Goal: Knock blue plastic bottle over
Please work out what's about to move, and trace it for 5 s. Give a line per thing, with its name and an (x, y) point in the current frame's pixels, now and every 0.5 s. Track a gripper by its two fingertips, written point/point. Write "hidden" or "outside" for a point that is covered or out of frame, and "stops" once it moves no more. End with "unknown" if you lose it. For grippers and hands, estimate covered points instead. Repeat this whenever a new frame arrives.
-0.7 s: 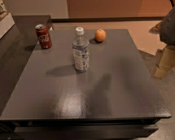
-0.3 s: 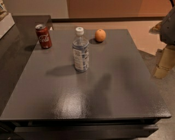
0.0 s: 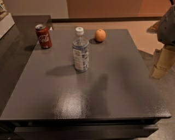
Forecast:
clear plastic bottle with blue and white label: (81, 52) (81, 52) (81, 52) (81, 52) (81, 52) (81, 52) (80, 52) (79, 52) (89, 48) (102, 44) (112, 49)
robot gripper with tan fingers: (153, 81)/(148, 31) (131, 76)/(131, 30) (111, 70)/(116, 32) (94, 64)/(103, 35) (81, 62)/(90, 38) (75, 61)/(83, 41) (74, 59)/(80, 43) (74, 56)/(78, 46) (84, 52)/(86, 44) (98, 49)/(100, 41) (109, 54)/(109, 45)

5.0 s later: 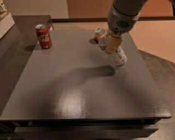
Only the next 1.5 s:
clear plastic bottle with blue and white label: (112, 49) (114, 54) (113, 56) (112, 56)
robot gripper with tan fingers: (109, 54)/(109, 45) (112, 59)/(112, 50) (112, 61)/(112, 52) (110, 61)/(110, 53)

